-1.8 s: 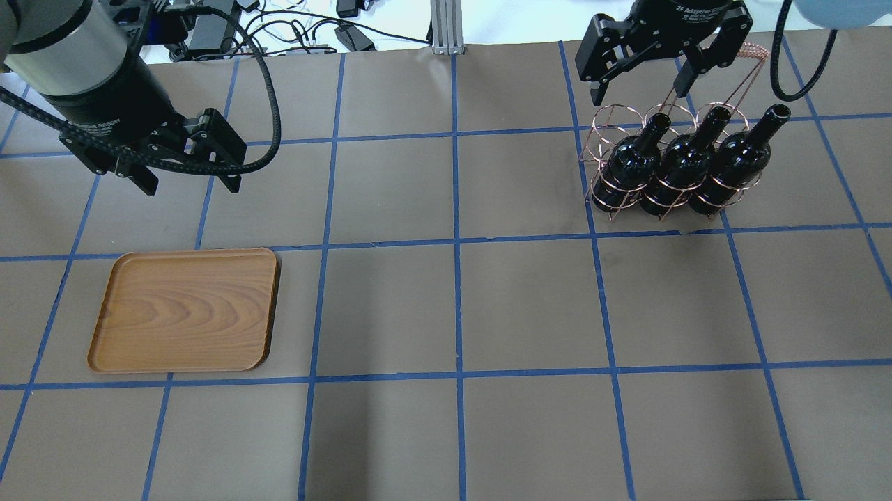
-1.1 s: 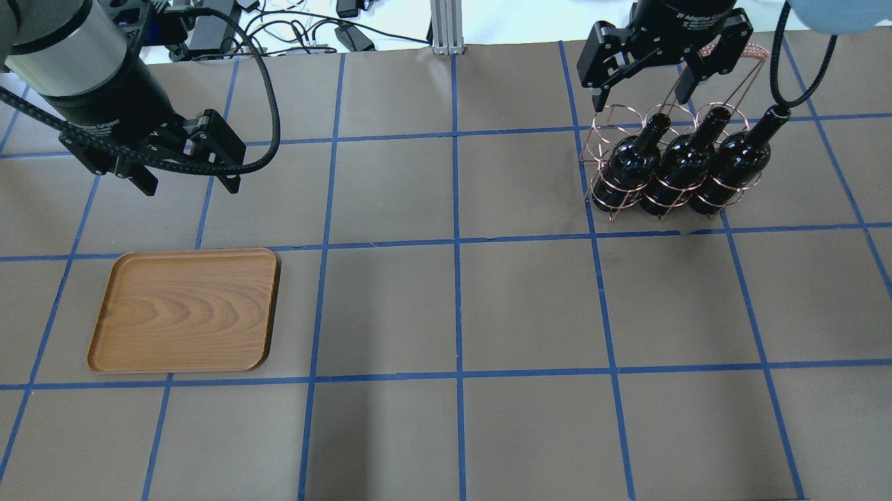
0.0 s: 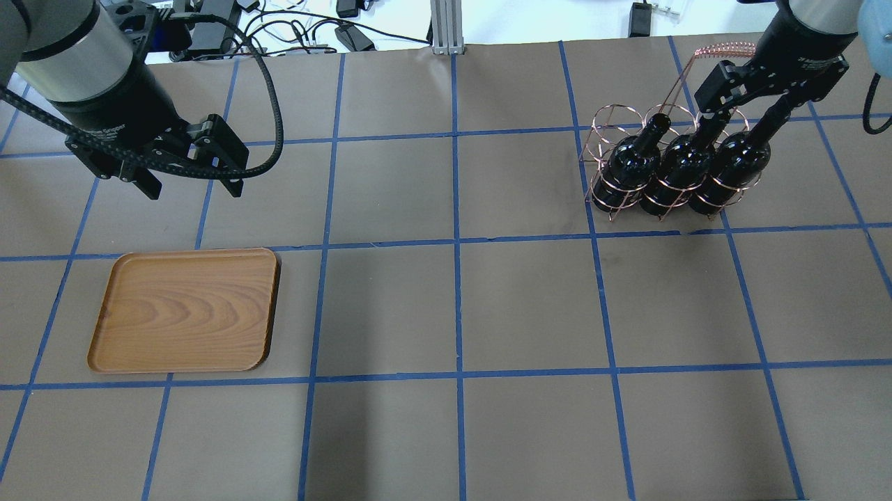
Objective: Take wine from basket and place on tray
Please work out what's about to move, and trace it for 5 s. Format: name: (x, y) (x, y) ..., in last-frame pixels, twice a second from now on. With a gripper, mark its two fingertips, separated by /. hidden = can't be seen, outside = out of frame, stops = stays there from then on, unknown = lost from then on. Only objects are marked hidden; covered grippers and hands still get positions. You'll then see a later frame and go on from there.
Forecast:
dark wine bottle: (684, 164) (684, 164) (684, 164) (684, 164) (684, 164) (684, 164) (684, 164) (655, 181) (621, 201) (587, 220) (519, 241)
robot's left gripper: (159, 193)/(235, 190) (161, 196)/(236, 193) (161, 196)/(236, 193) (161, 196)/(237, 193) (161, 196)/(236, 193) (160, 195)/(235, 192) (159, 196)/(235, 193) (157, 196)/(233, 192) (156, 195)/(232, 192) (152, 193)/(229, 190) (110, 195)/(188, 185)
robot's right gripper: (705, 125)/(769, 120) (694, 124)/(751, 119) (684, 126)/(736, 122) (675, 129)/(720, 125) (683, 134)/(726, 129) (691, 136)/(718, 133) (694, 135)/(715, 133) (710, 110)/(732, 107) (764, 87)/(795, 85) (633, 158)/(666, 159) (470, 217)/(497, 220)

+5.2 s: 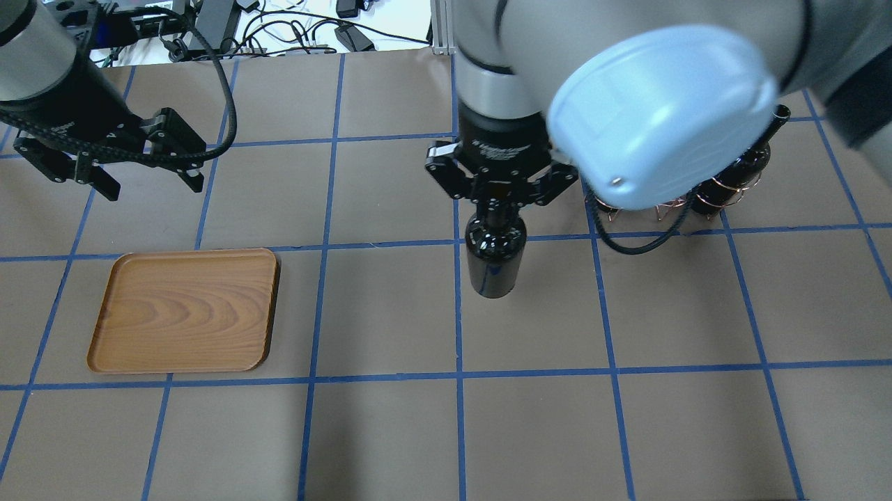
dark wine bottle: (495, 248) (466, 275) (437, 302) (422, 316) stops
robot's left gripper: (96, 196)/(174, 184) (83, 198)/(160, 183) (85, 200)/(162, 185) (87, 201)/(163, 186) (93, 202)/(169, 187) (154, 198)/(229, 189) (263, 222)/(337, 229) (333, 262)/(403, 277) (377, 271)/(444, 287) (387, 278)/(446, 294) (396, 287)/(440, 299)
robot's right gripper: (443, 228)/(469, 231) (405, 266)/(429, 270) (407, 282)/(430, 286) (402, 280)/(435, 285) (462, 187)/(529, 191) (601, 151)/(677, 152) (616, 146)/(693, 147) (618, 139)/(696, 139) (620, 132)/(697, 132) stops

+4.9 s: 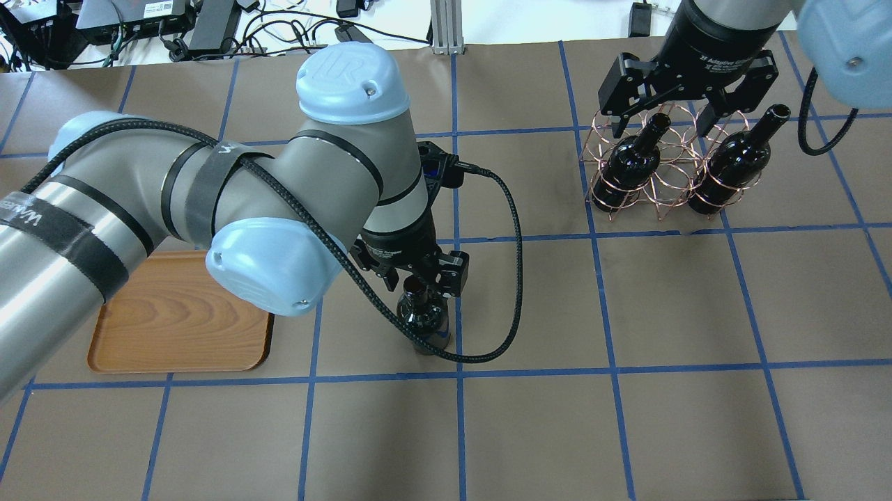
dark wine bottle: (422, 316) (424, 315) (426, 315) (327, 261) (217, 225) (158, 241) (157, 258) (155, 275) stops
robot's left gripper: (394, 285)/(441, 298) (402, 290)/(434, 299) (402, 284)/(424, 290) (314, 215)/(338, 220) (167, 184)/(191, 187) (92, 208)/(113, 211) (96, 234)/(117, 236) (98, 243)/(118, 245) (67, 235)/(120, 239) (90, 192)/(158, 190) (167, 182)/(238, 179)

